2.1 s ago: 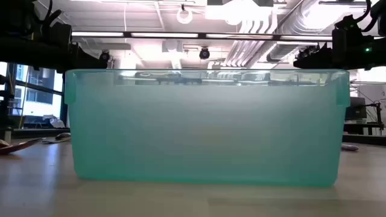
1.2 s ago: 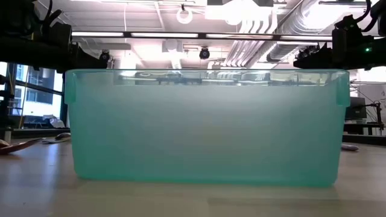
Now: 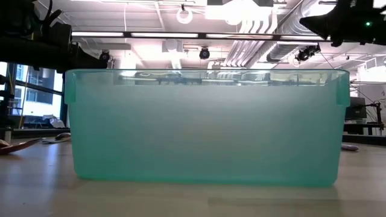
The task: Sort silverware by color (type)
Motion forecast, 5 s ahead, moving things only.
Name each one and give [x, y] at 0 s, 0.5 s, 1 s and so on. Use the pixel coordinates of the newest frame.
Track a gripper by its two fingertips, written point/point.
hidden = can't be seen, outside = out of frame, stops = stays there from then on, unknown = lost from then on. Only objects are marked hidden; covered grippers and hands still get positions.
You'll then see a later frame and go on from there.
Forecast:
robot's right gripper: [297, 22]/[297, 22] [261, 59]/[262, 59] [257, 105]/[260, 104] [265, 130]/[265, 127] [269, 139]/[269, 137] [270, 134]/[270, 134] [250, 105]/[250, 105] [195, 76]/[195, 76] [192, 110]/[192, 110] [189, 113]/[192, 115] [168, 83]/[169, 83]

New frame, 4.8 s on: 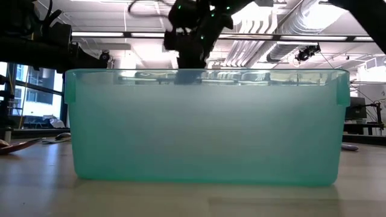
robot's left gripper: [107, 60]/[107, 60] [107, 60]/[107, 60] [107, 60]/[107, 60] [107, 55]/[107, 55] [110, 86]/[110, 86] [117, 102]/[123, 99] [118, 119]/[128, 117] [112, 129]/[122, 129] [116, 130]/[117, 130] [127, 119]/[127, 119] [165, 94]/[165, 94]
robot's right gripper: [175, 91]/[175, 91] [189, 60]/[189, 60] [230, 41]/[230, 41] [233, 42]/[233, 42] [233, 51]/[233, 51] [231, 42]/[231, 42] [230, 50]/[230, 50] stops

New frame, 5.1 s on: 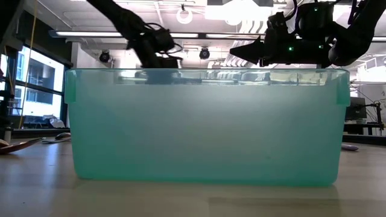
robot's left gripper: [173, 94]/[173, 94] [191, 108]/[191, 108] [189, 113]/[189, 113] [189, 115]/[189, 115] [194, 107]/[194, 107] [206, 101]/[206, 101] [207, 104]/[207, 104] [185, 85]/[185, 85] [156, 88]/[156, 88] [150, 93]/[150, 93] [150, 93]/[150, 93]
robot's right gripper: [230, 52]/[230, 52] [230, 52]/[230, 52] [230, 52]/[230, 52] [230, 52]/[230, 52] [229, 52]/[229, 52] [229, 57]/[229, 57] [229, 63]/[229, 63] [230, 68]/[230, 68] [226, 84]/[226, 84] [265, 102]/[264, 103] [294, 124]/[287, 124]

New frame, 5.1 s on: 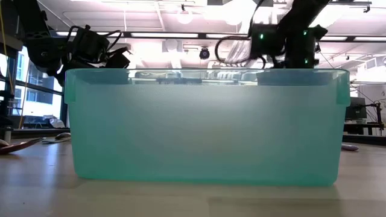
large red spoon: hidden hidden [317, 141] hidden [264, 51] [239, 65] [225, 85] [230, 112] [241, 153] [244, 163] [244, 163]
robot's right gripper: [297, 132]/[290, 131] [308, 147]/[303, 146] [303, 140]/[303, 140] [273, 91]/[273, 91] [211, 9]/[211, 9] [188, 50]/[188, 50] [189, 93]/[189, 93] [197, 118]/[197, 118] [190, 116]/[194, 121] [171, 62]/[171, 63] [164, 73]/[164, 73]

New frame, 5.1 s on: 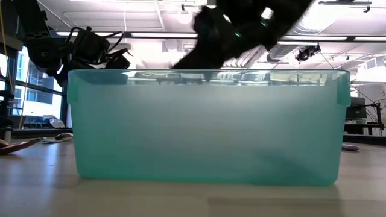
silver spoon: [78, 137] [78, 137] [78, 137] [78, 137] [78, 137] [78, 137] hidden hidden [174, 51] hidden hidden
robot's left gripper: [150, 96]/[150, 96] [150, 99]/[150, 99] [104, 98]/[103, 97] [96, 108]/[89, 107] [93, 129]/[85, 129] [87, 136]/[85, 136] [117, 98]/[116, 98] [166, 32]/[167, 30] [196, 58]/[198, 57] [208, 80]/[210, 79] [207, 102]/[208, 101]
robot's right gripper: [173, 72]/[173, 72] [219, 62]/[219, 62] [239, 59]/[239, 59] [239, 60]/[239, 60] [239, 60]/[239, 60] [239, 61]/[239, 61] [238, 71]/[238, 71] [223, 53]/[223, 53] [223, 51]/[223, 51] [228, 57]/[228, 57] [231, 59]/[231, 59]

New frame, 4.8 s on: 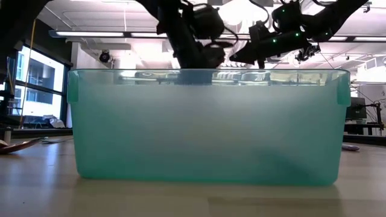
robot's left gripper: [209, 97]/[210, 96] [198, 106]/[203, 103] [200, 74]/[200, 74] [198, 73]/[198, 73] [169, 84]/[169, 84] [125, 88]/[125, 88] [54, 71]/[54, 71] outside outside outside outside
robot's right gripper: [230, 59]/[230, 59] [231, 60]/[231, 60] [232, 62]/[232, 62] [232, 71]/[232, 71] [233, 82]/[233, 82] [236, 86]/[236, 86] [234, 85]/[234, 85] [235, 86]/[235, 86] stops

